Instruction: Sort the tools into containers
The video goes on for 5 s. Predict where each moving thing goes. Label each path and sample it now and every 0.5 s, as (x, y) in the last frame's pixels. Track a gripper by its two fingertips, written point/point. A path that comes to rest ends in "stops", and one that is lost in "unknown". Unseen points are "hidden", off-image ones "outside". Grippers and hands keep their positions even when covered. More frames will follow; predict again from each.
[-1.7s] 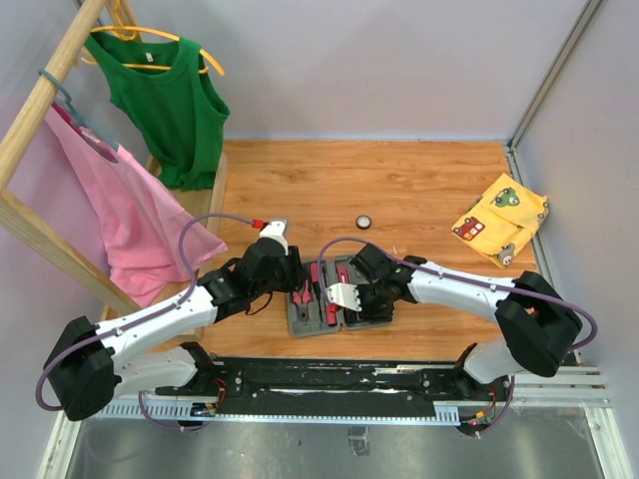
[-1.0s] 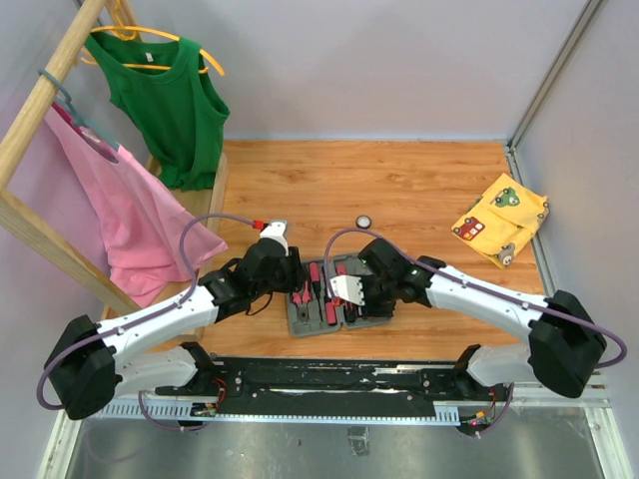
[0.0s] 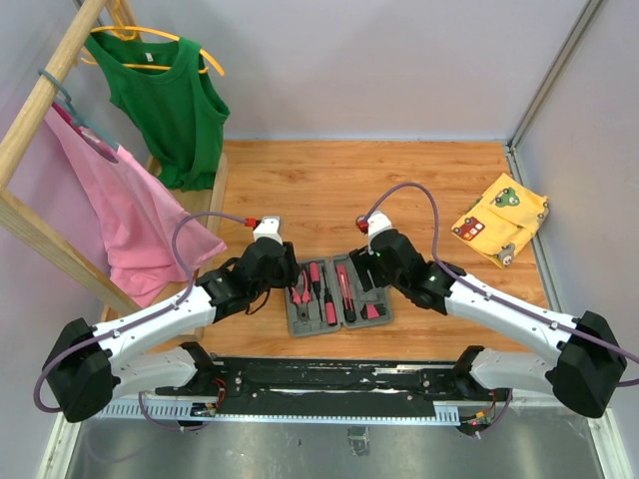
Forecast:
black tape roll: (363, 222) (363, 222) (363, 222) (363, 222) (363, 222) (364, 222) (365, 222) (365, 222) (366, 222) (367, 208) hidden
robot's left gripper: (284, 267)/(299, 267) (280, 266)/(296, 267) (274, 270)/(290, 271) (266, 274)/(290, 275) (262, 274)/(290, 275) (260, 279)/(289, 280) (260, 280)/(289, 280) (262, 282)/(290, 283) (264, 282)/(292, 283) (266, 282)/(294, 283) (270, 282)/(297, 283)
robot's right gripper: (360, 271)/(383, 259) (360, 246)/(395, 235) (361, 224)/(395, 215) (353, 208)/(386, 202) (350, 204)/(380, 199) (354, 219)/(378, 215) (355, 220)/(372, 217) (356, 222)/(372, 218) (360, 224)/(372, 221) (361, 213)/(374, 209) (360, 226)/(373, 220)

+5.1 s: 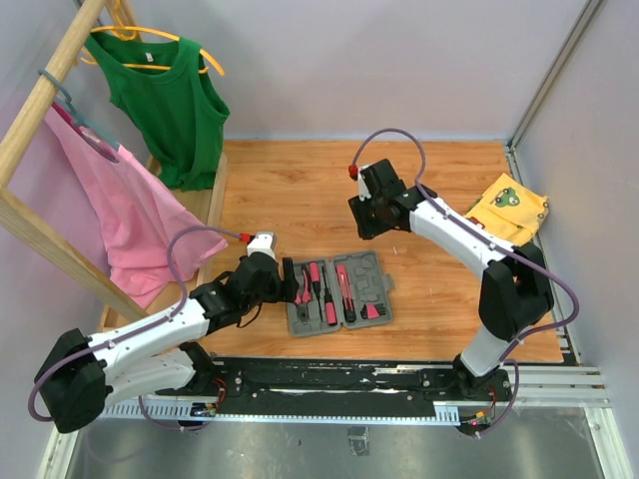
robot's right gripper: (361, 234)/(374, 228) (364, 260)/(377, 254) (362, 265)/(374, 260) (360, 262)/(374, 256) (356, 264)/(373, 256) (360, 254)/(375, 247) (360, 260)/(372, 254) stops

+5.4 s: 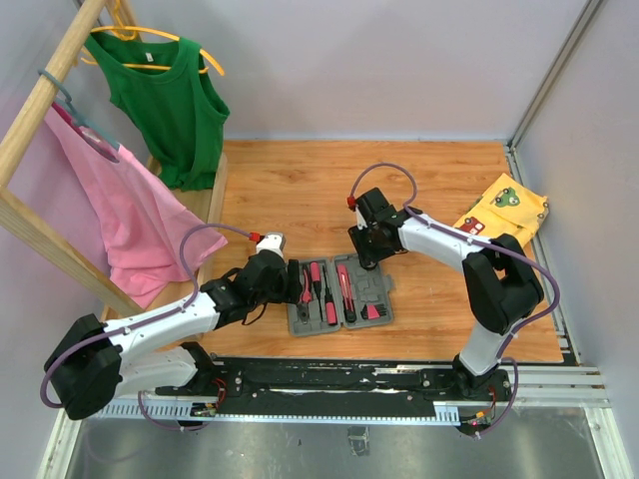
robot's left gripper: (276, 284)/(301, 287) (276, 285)/(301, 287) (277, 284)/(301, 287) (277, 285)/(301, 288) (277, 285)/(301, 288) (277, 284)/(301, 287) (277, 283)/(302, 286) (306, 264)/(328, 267) (340, 264)/(356, 266) (350, 263)/(364, 265) (355, 261)/(368, 262)
robot's right gripper: (363, 264)/(374, 259) (363, 262)/(374, 258) (363, 262)/(374, 258) (363, 262)/(374, 258) (362, 264)/(371, 260) (363, 265)/(372, 261) (357, 261)/(370, 256) (376, 261)/(383, 260) stops

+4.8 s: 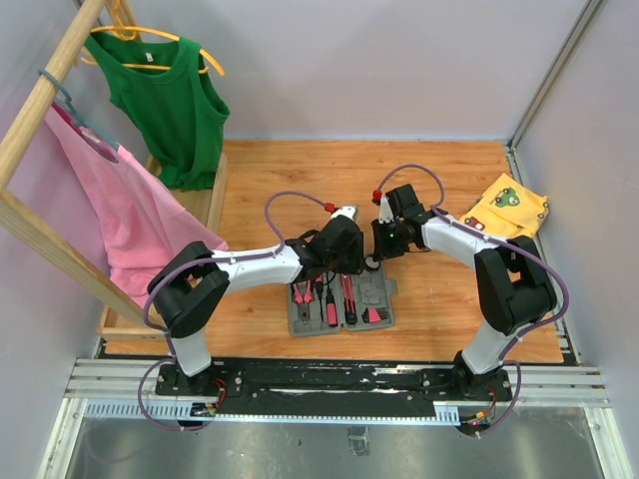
robot's left gripper: (352, 263)/(365, 264) (359, 260)/(370, 260) (362, 261)/(368, 261) (365, 261)/(366, 261) (367, 261)/(367, 261) (366, 262)/(366, 262) (367, 263)/(367, 263) (367, 264)/(367, 264) (368, 264)/(368, 264) (367, 262)/(367, 262) (362, 265)/(363, 265)

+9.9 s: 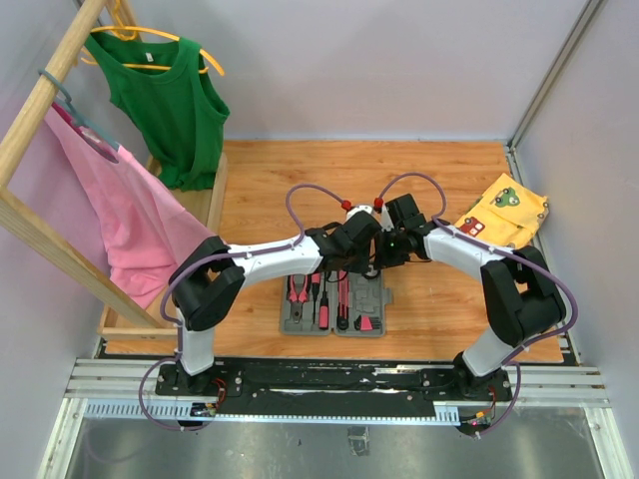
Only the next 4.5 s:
robot's left gripper: (363, 266)/(367, 266) (361, 271)/(365, 272) (362, 272)/(365, 272) (364, 273)/(365, 273) (364, 274)/(364, 274) (355, 274)/(361, 275) (353, 256)/(362, 258) (318, 269)/(327, 270) (321, 270)/(330, 271) (322, 272)/(330, 274)

